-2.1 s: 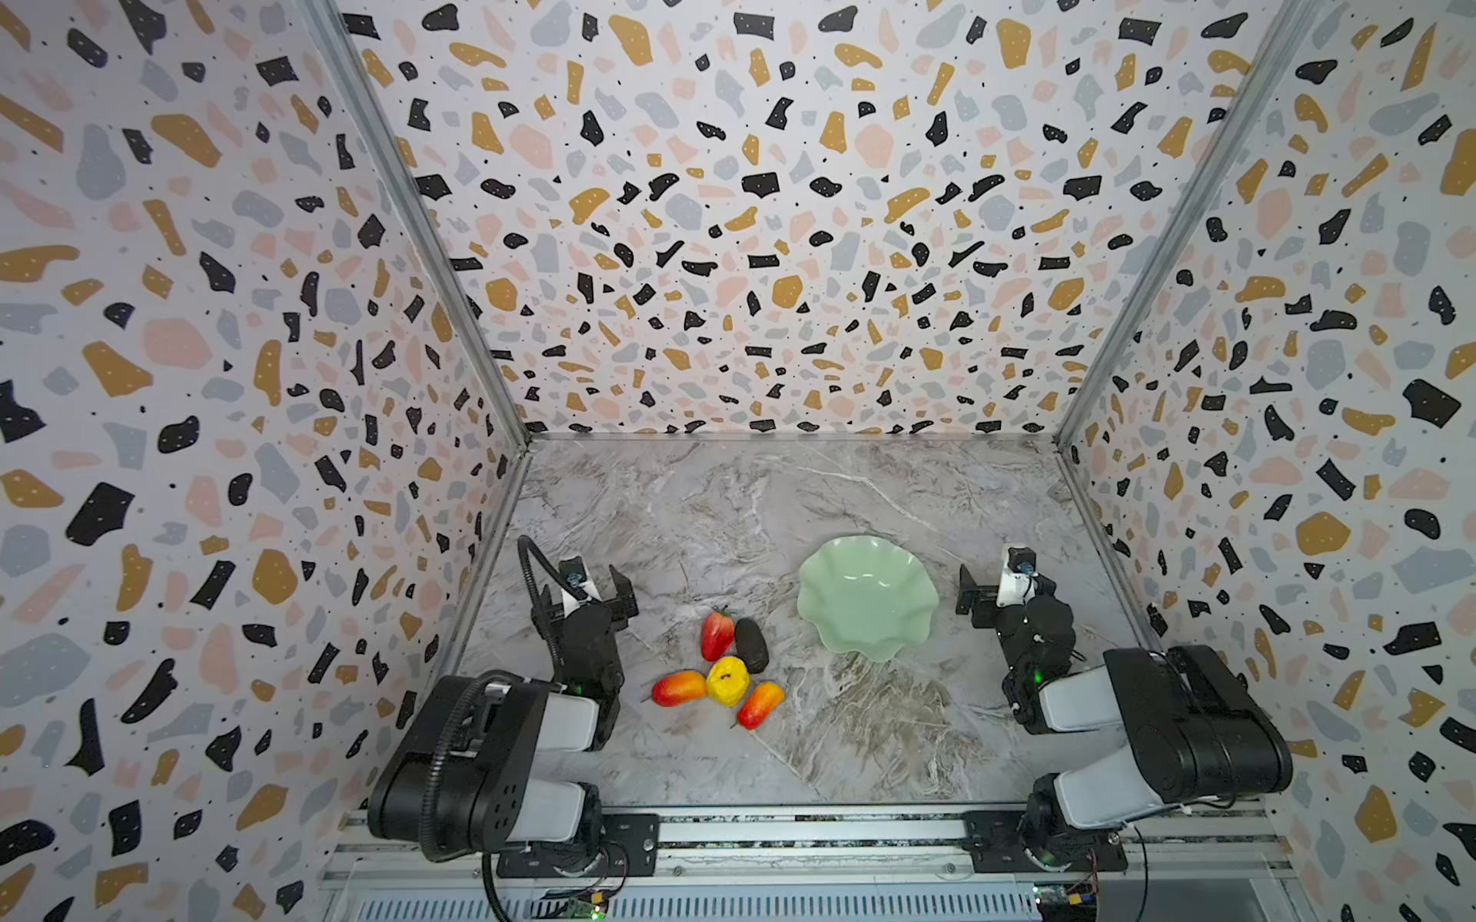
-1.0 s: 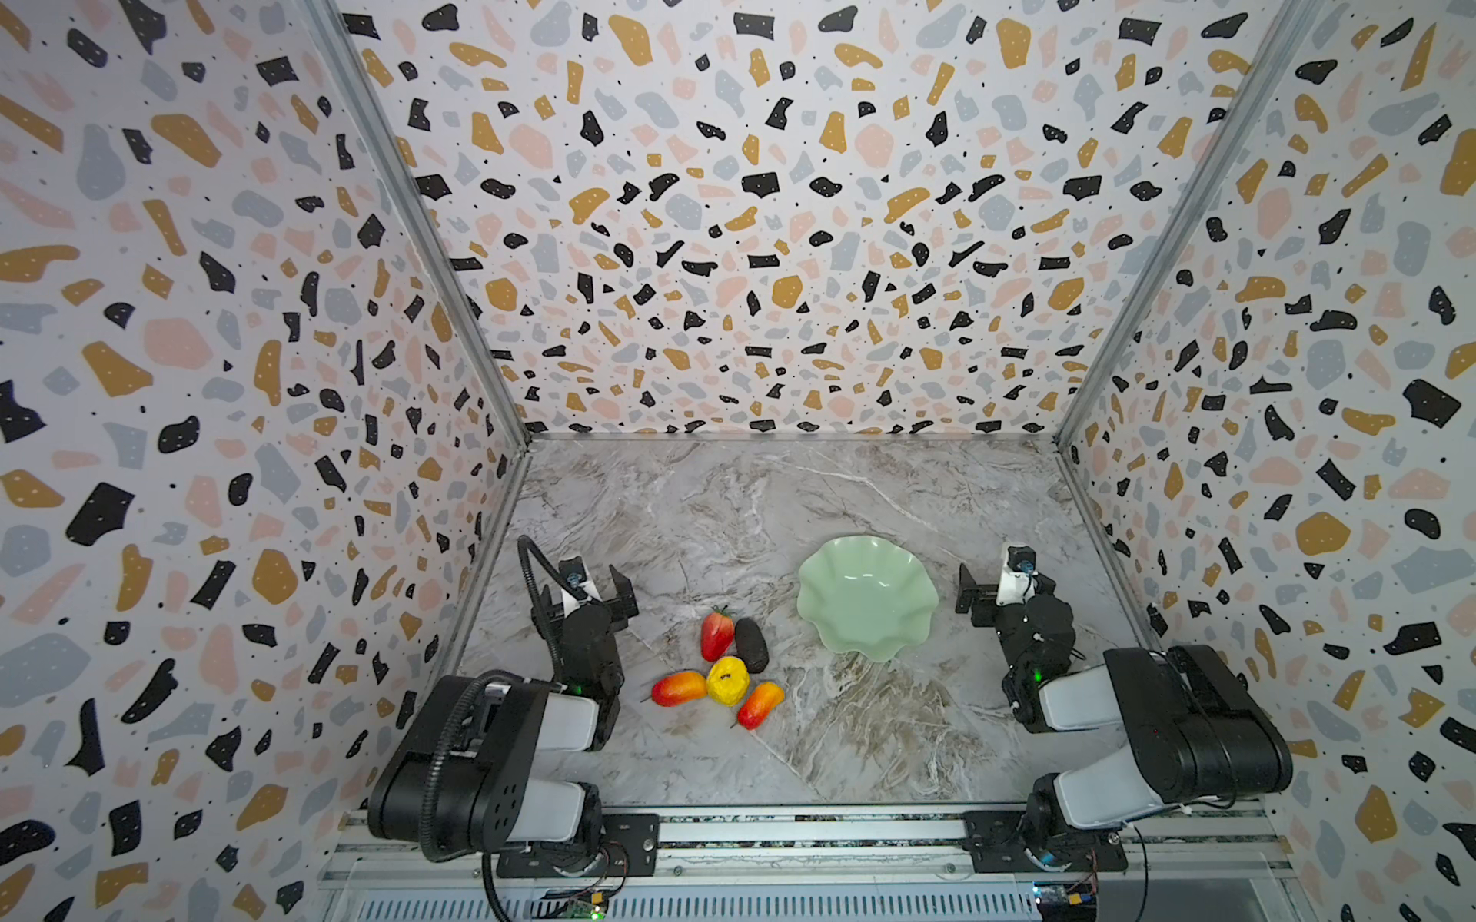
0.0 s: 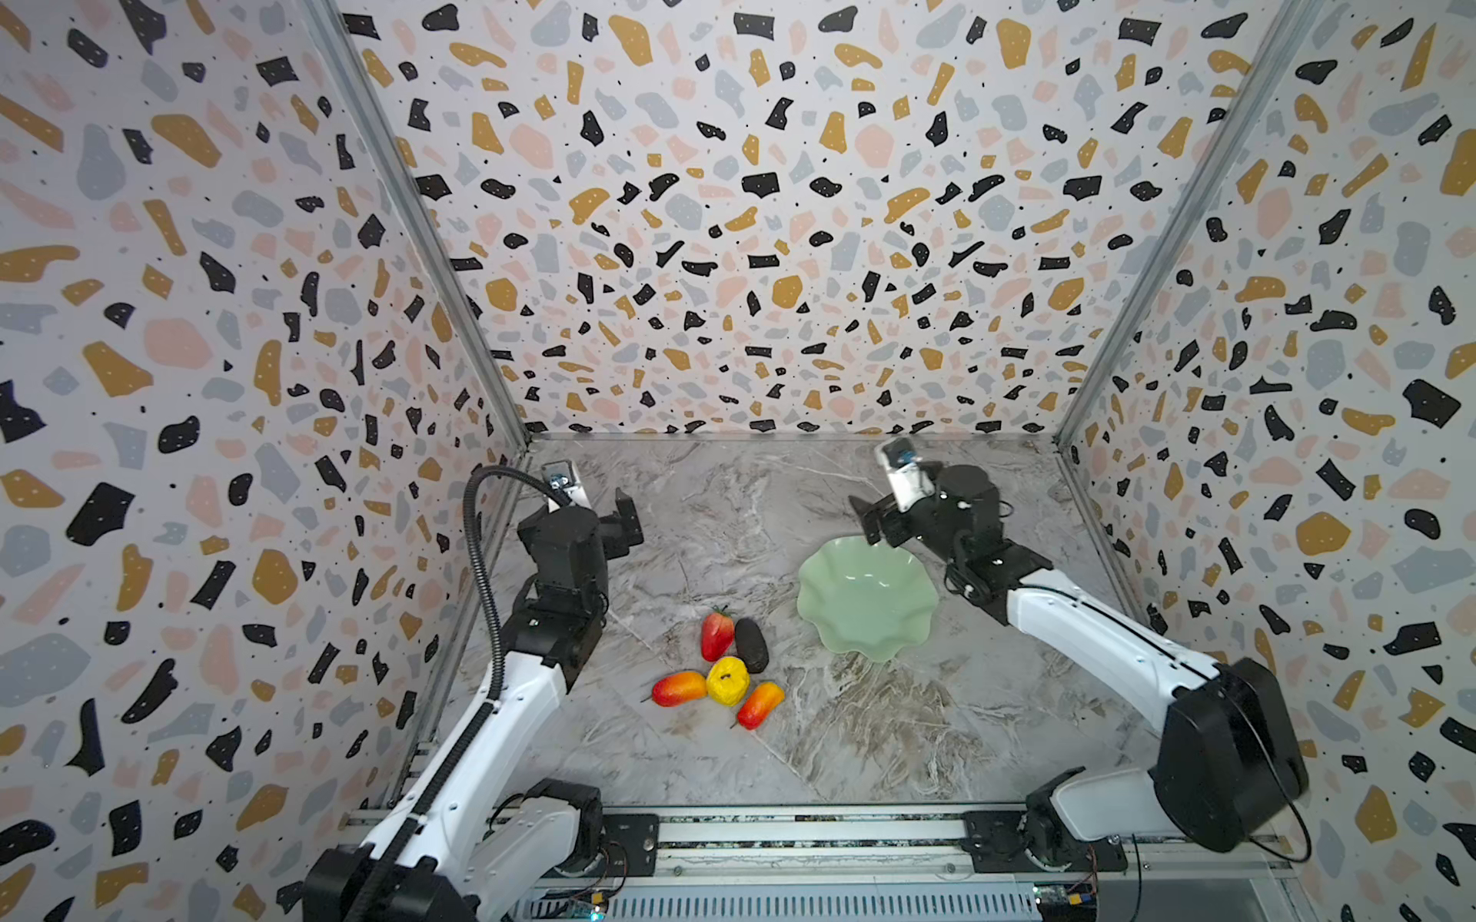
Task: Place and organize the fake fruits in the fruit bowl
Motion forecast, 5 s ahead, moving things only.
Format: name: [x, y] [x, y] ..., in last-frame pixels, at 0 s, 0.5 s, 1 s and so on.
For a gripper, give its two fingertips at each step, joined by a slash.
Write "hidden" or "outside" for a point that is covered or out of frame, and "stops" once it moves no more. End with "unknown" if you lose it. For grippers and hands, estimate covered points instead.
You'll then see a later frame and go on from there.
dark avocado: [752, 643] [752, 643] [752, 643] [751, 643] [747, 641] [760, 618] [861, 547] [864, 585] stops
red strawberry: [717, 634] [717, 634] [717, 634] [714, 633] [699, 631] stops
left gripper: [537, 512]/[618, 489] [560, 526]/[639, 521] [570, 537]/[646, 537] stops
right gripper: [851, 498]/[913, 473] [747, 572]/[784, 595] [731, 616]/[763, 642] [731, 638]/[761, 666] [729, 634]/[759, 662] [742, 609]/[776, 637] [842, 540]/[872, 570] [846, 578]/[876, 606] [838, 585]/[872, 617] [766, 562]/[798, 591] [702, 579]/[731, 601]

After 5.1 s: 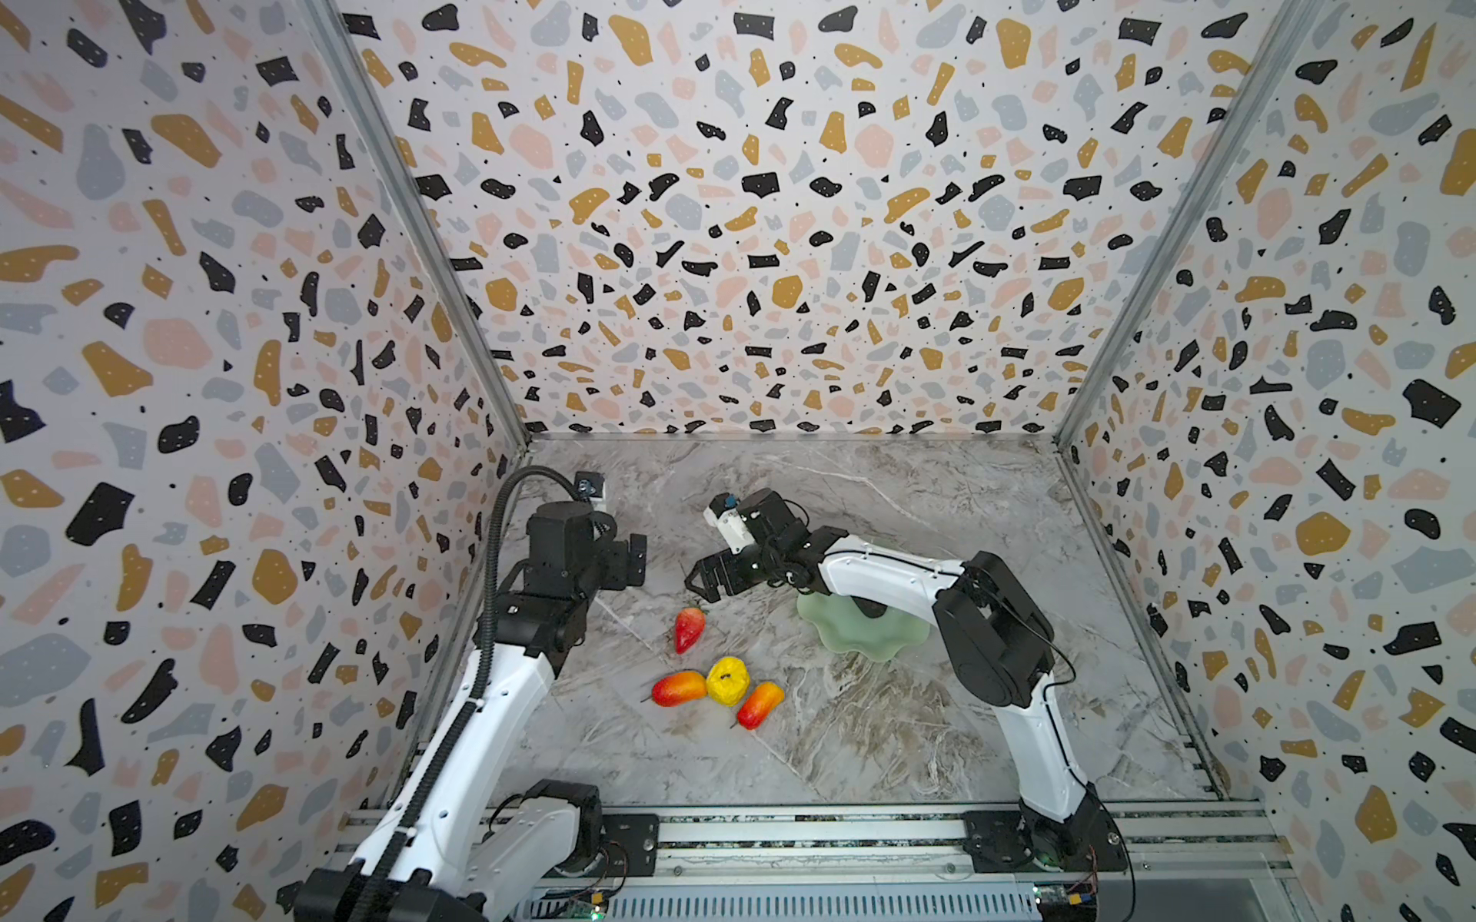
red strawberry: [690, 627] [690, 627] [688, 627] [689, 629] [691, 631] [708, 617] [709, 615] [710, 613] [719, 607] [771, 582] [842, 571]
right gripper: [685, 583]/[713, 604] [663, 606]/[697, 623] [661, 620]/[696, 634] [667, 618]/[698, 632] [674, 612]/[701, 628] [691, 594]/[718, 611] [689, 600]/[719, 616] [687, 606]/[720, 622] [700, 598]/[729, 614] [753, 572]/[783, 588] [826, 559]/[856, 578]

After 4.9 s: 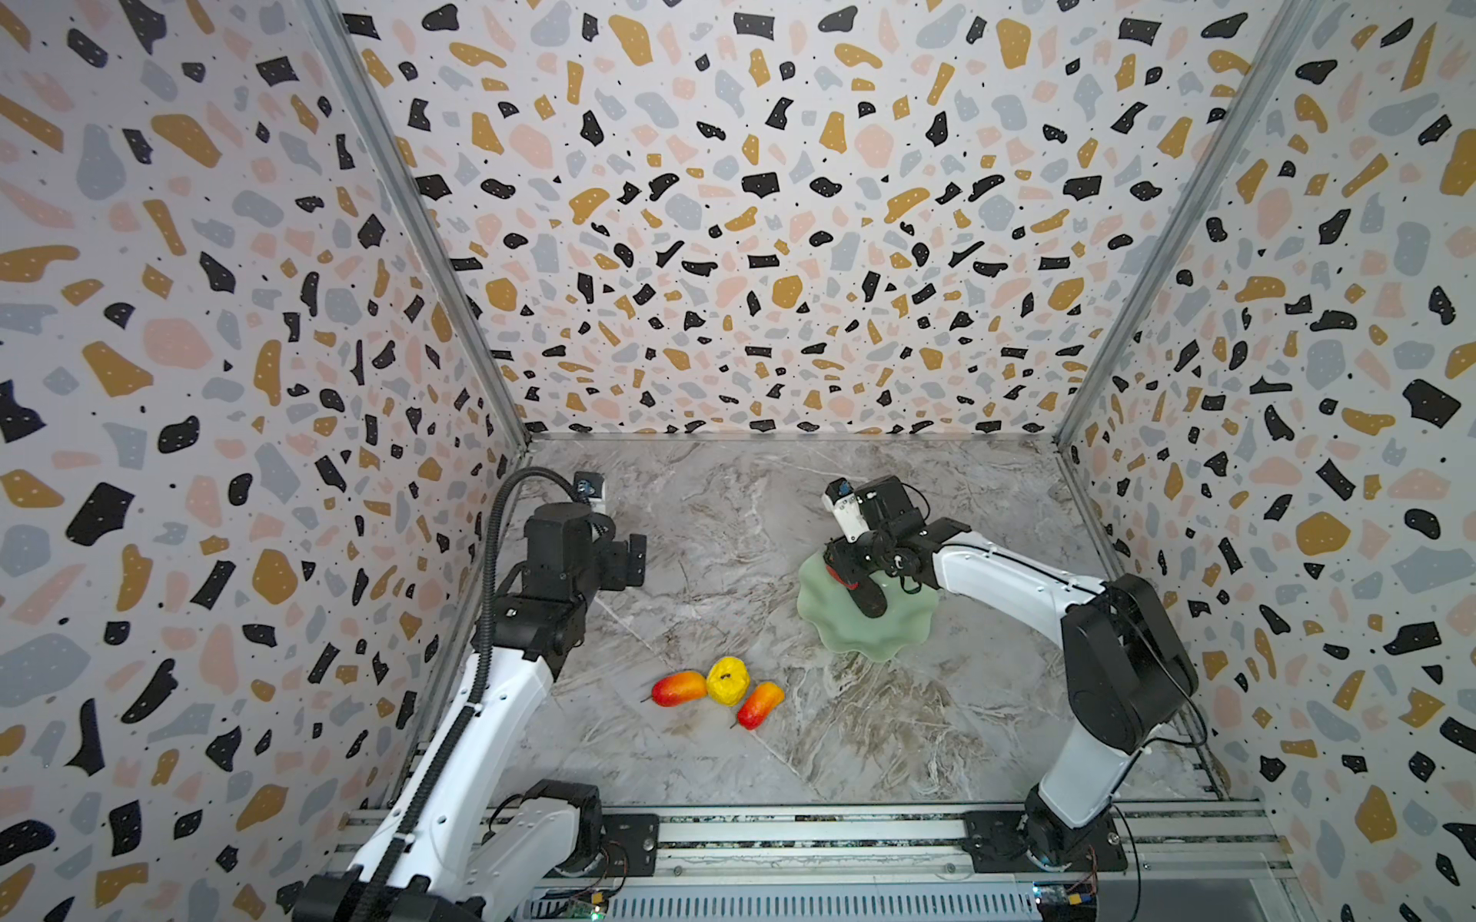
round yellow fruit: [729, 680] [729, 680] [729, 680] [729, 680] [729, 680] [729, 680] [731, 653] [810, 555] [879, 573] stops
right gripper: [826, 556]/[856, 574] [826, 574]/[856, 595] [819, 581]/[858, 604] [761, 627]/[803, 645] [729, 659]/[770, 678] [715, 682]/[750, 705] [717, 657]/[753, 673] [796, 558]/[833, 581] [865, 569]/[892, 592] [874, 570]/[903, 595] [850, 572]/[885, 600]

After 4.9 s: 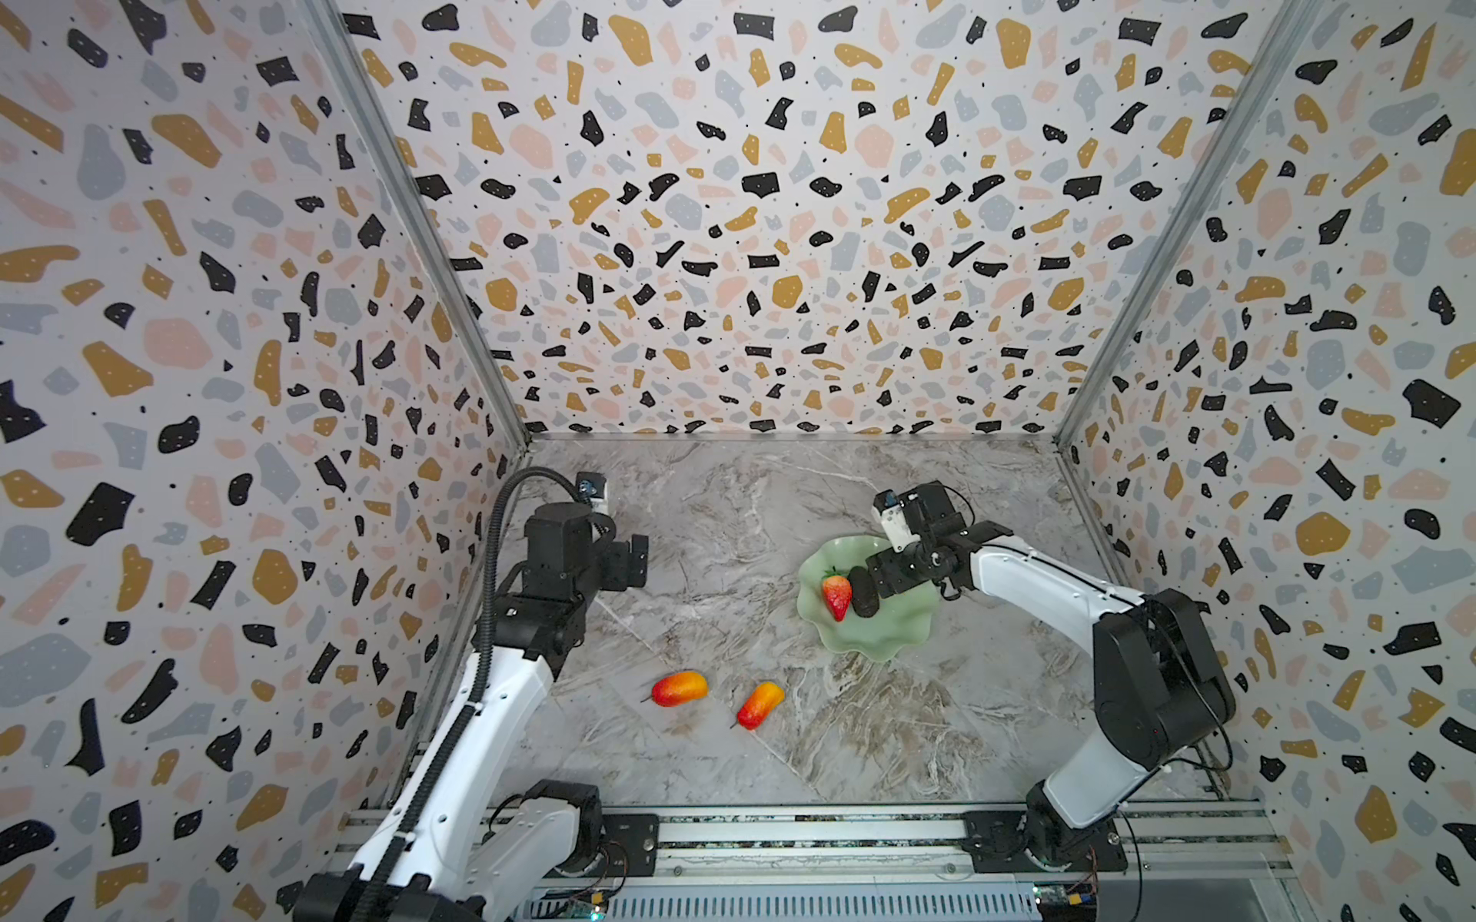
red-orange mango: [680, 687] [680, 687] [680, 687] [680, 687] [680, 689] [777, 567] [812, 589] [846, 611] [858, 629] hidden hidden
right gripper: [865, 567]/[899, 595] [791, 592]/[830, 620] [690, 689]/[733, 705] [667, 685]/[694, 717] [676, 678]/[690, 701] [777, 556]/[789, 583] [806, 581]/[826, 609] [835, 606]/[863, 634] [797, 647]/[840, 666] [754, 697]/[797, 720] [749, 689]/[776, 731]

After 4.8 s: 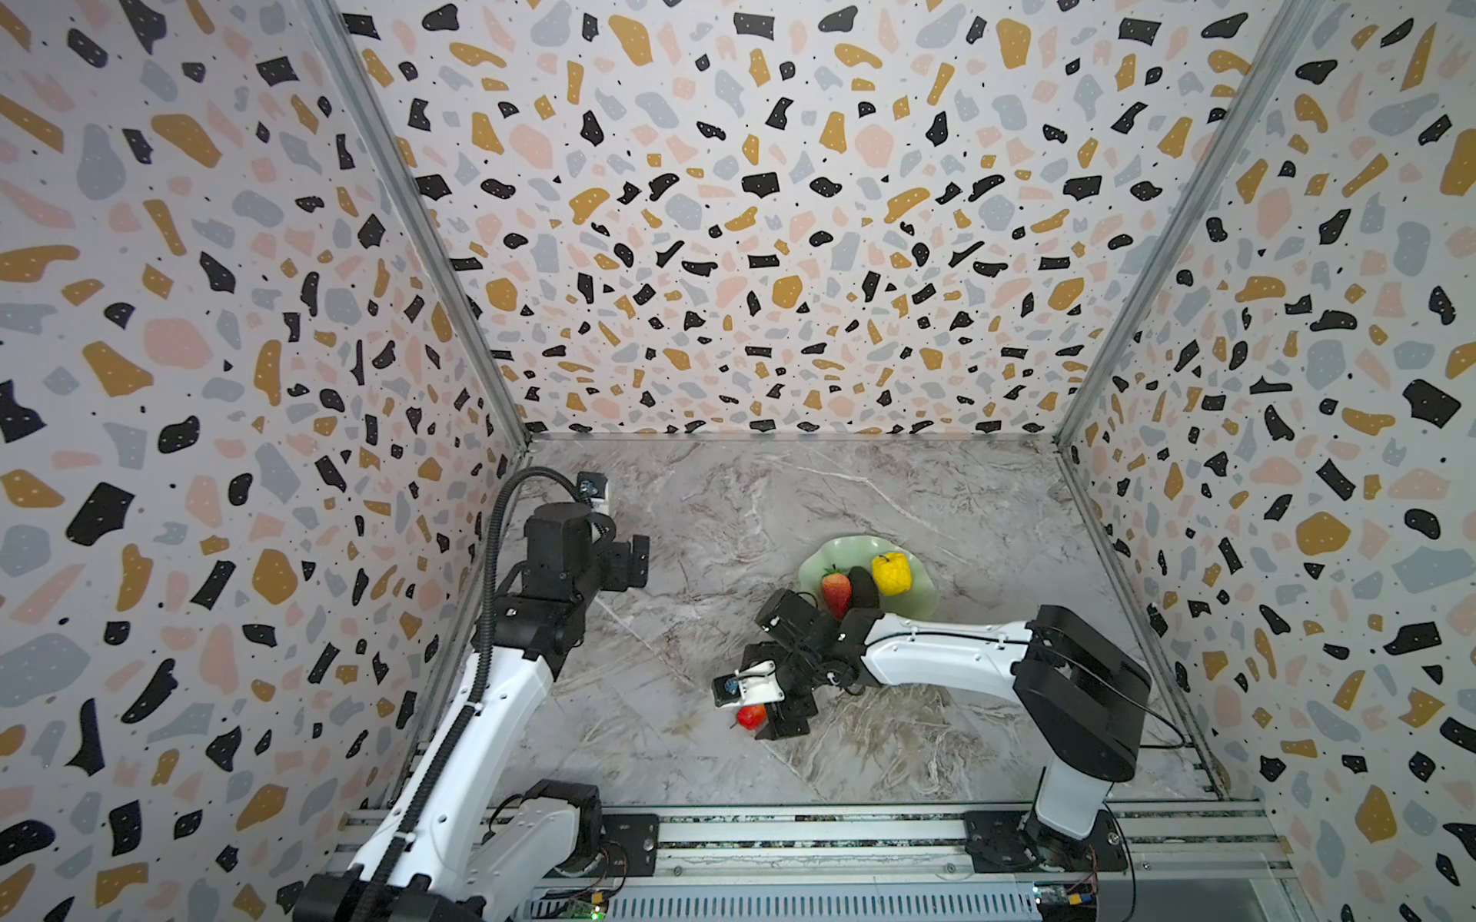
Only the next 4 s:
red-orange mango: [759, 703] [759, 698] [815, 613] [874, 585] [890, 603] stops
left gripper: [567, 537]/[643, 537] [567, 537]/[643, 537] [567, 537]/[643, 537] [567, 537]/[643, 537] [567, 535]/[643, 535] [566, 530]/[642, 530] [551, 557]/[626, 544] [541, 589]/[611, 567] [544, 592]/[611, 574]
right gripper: [750, 691]/[775, 738] [748, 686]/[777, 720] [806, 602]/[832, 634] [864, 579]/[887, 610] [903, 576]/[942, 599] [944, 540]/[1009, 552] [982, 539]/[1060, 551] [982, 564]/[1056, 577] [969, 567]/[1042, 576]

